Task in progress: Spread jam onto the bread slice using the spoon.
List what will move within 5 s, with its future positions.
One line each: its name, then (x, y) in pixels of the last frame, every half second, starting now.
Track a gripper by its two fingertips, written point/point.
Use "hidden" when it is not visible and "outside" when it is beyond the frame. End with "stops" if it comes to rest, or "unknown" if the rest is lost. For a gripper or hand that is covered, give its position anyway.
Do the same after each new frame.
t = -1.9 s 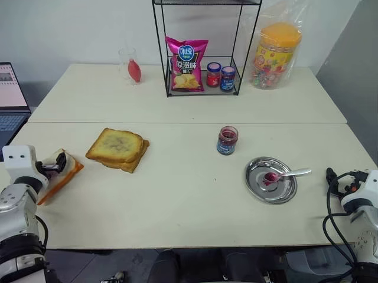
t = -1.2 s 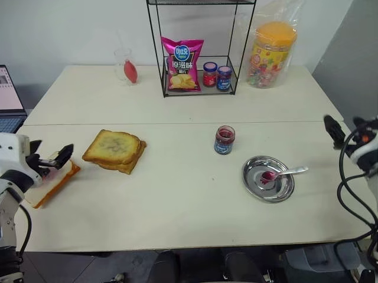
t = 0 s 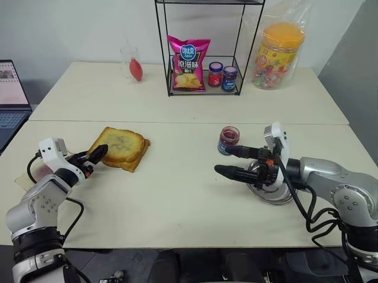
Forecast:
toasted bread slice: (118, 144) (120, 144) (123, 128) (165, 169) (180, 178) (183, 180) (184, 180) (183, 180) (180, 182) stops
left gripper: (108, 145)/(99, 156) (98, 149)/(97, 153) (100, 117)/(99, 121) (154, 141)/(153, 143) (178, 149)/(176, 151) (178, 152)/(179, 155) (168, 153)/(163, 140) (183, 160)/(177, 137) (201, 171)/(197, 144) (212, 177)/(210, 148) (212, 175)/(209, 146)
right gripper: (214, 168)/(225, 149) (216, 167)/(227, 150) (222, 168)/(233, 151) (230, 182)/(239, 163) (232, 182)/(243, 164) (232, 181)/(244, 164) (249, 180)/(263, 167) (274, 172)/(287, 171) (285, 162)/(293, 172) (292, 157)/(296, 172) (292, 160)/(294, 167)

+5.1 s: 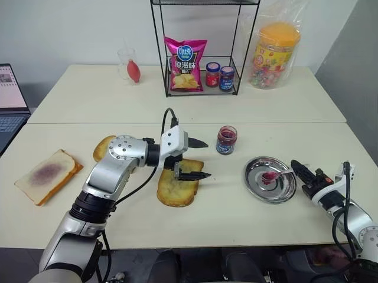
metal spoon: (283, 172) (282, 170) (264, 140) (243, 117) (234, 129) (232, 131) (235, 129) (239, 126) (239, 126) (231, 129) (229, 131)
left gripper: (211, 175)/(209, 146) (207, 176)/(203, 147) (200, 162)/(192, 136) (199, 150)/(187, 127) stops
right gripper: (292, 161)/(294, 166) (288, 157)/(290, 162) (269, 125)/(270, 130) (243, 102)/(245, 107) (229, 121)/(230, 124) (226, 125)/(229, 129) (234, 117)/(236, 122) (243, 111)/(244, 116) (243, 112)/(245, 117) (228, 120)/(230, 124) (226, 123)/(228, 127)

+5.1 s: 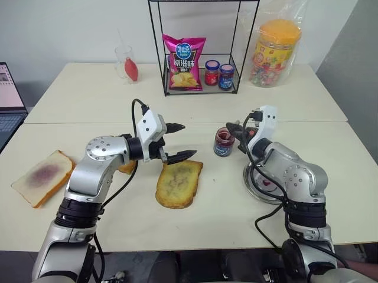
metal spoon: (229, 131) (234, 129) (236, 127) (239, 127) (241, 127) (234, 125) (218, 129) (191, 163) (184, 168) (183, 157) (179, 165)
left gripper: (197, 151)/(185, 127) (198, 150)/(186, 126) (197, 149)/(185, 124) (199, 145)/(188, 119) (200, 146)/(190, 120) (196, 147)/(187, 120) (183, 154)/(175, 126) (155, 191)/(146, 164) (155, 193)/(144, 166) (157, 188)/(146, 161) (157, 189)/(147, 162)
right gripper: (227, 123)/(229, 127) (237, 116)/(239, 120) (241, 114)/(242, 119) (245, 115)/(246, 119) (248, 115)/(249, 119) (243, 110)/(244, 115) (224, 113)/(225, 118) (190, 147)/(192, 151) (180, 152)/(182, 155) (178, 141)/(180, 145) (176, 147)/(178, 151)

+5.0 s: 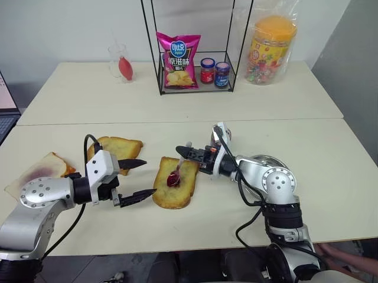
metal spoon: (179, 165) (180, 164) (181, 158) (188, 169) (187, 163) (182, 161) (174, 170) (179, 155) (188, 149) (252, 150) (280, 160)
left gripper: (157, 189)/(147, 162) (157, 189)/(147, 162) (158, 189)/(148, 162) (158, 189)/(148, 162) (158, 186)/(148, 159) (158, 185)/(148, 159) (157, 186)/(146, 159) (158, 185)/(148, 159) (160, 172)/(155, 141) (203, 179)/(204, 148) (219, 179)/(215, 148)
right gripper: (176, 147)/(178, 151) (179, 147)/(181, 150) (180, 141)/(182, 144) (186, 153)/(188, 156) (185, 147)/(187, 150) (181, 143)/(182, 147) (171, 153)/(172, 156) (177, 137)/(178, 141) (186, 129)/(188, 132) (256, 132)/(258, 137) (289, 144)/(289, 150)

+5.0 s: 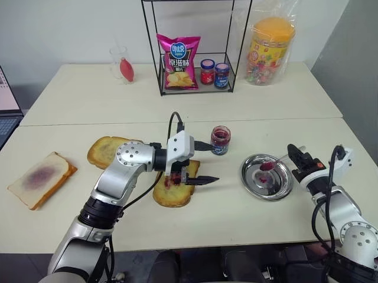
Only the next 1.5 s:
metal spoon: (280, 160) (282, 163) (284, 167) (280, 171)
right gripper: (289, 144)/(289, 150) (291, 149)/(291, 155) (289, 146)/(293, 165) (291, 143)/(295, 163)

